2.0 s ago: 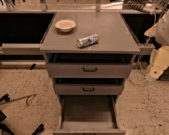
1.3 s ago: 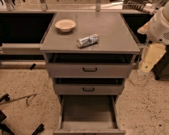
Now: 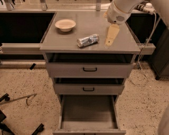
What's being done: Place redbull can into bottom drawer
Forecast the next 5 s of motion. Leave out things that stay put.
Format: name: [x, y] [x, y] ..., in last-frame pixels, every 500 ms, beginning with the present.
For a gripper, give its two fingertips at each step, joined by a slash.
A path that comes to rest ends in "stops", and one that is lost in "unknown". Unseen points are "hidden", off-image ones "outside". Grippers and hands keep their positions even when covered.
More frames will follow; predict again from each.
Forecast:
redbull can: [88, 41] [88, 41] [88, 41] [88, 41] [88, 40] [89, 39] [92, 38] [91, 46] [86, 60] [85, 68] [85, 69]
robot gripper: [107, 47]/[103, 16] [95, 48]/[90, 20] [86, 50]/[80, 25] [85, 50]/[80, 28] [83, 48]/[81, 34] [83, 44]/[82, 36] [86, 42]/[85, 35] [84, 50]/[84, 42] [77, 63]/[78, 55] [77, 71]/[78, 63] [77, 73]/[78, 64]

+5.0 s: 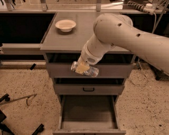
redbull can: [85, 69] [86, 85] [86, 103] [84, 109] [82, 110] [82, 112] [81, 110] [83, 106] [85, 110] stops
robot gripper: [77, 73]/[78, 64] [79, 87]/[80, 80] [79, 104]/[81, 98] [78, 110]/[80, 104] [77, 112]/[79, 106] [78, 114]/[80, 108] [79, 112]/[81, 107] [82, 109]/[84, 104] [84, 112]/[86, 108] [84, 112]/[86, 108] [83, 114]/[87, 107]

